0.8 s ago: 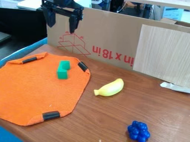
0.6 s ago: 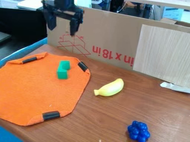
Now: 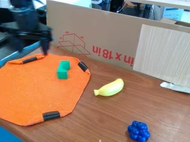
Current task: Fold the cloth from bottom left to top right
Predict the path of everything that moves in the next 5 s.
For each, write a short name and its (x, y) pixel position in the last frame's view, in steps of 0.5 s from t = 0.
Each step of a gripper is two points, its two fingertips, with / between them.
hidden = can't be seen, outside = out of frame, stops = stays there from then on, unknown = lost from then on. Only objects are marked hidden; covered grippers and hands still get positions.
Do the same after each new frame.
orange cloth: (37, 88) (37, 88) (37, 88) (37, 88) (37, 88) (36, 88) (36, 88) (37, 89) (45, 84) (49, 80) (53, 75)
black robot gripper: (20, 52)/(45, 55) (0, 78)/(18, 79) (0, 88)/(8, 90) (0, 96)/(0, 99) outside outside outside (0, 89)/(0, 89) (6, 71)/(11, 71) (27, 60)/(33, 60) (49, 49)/(54, 49)

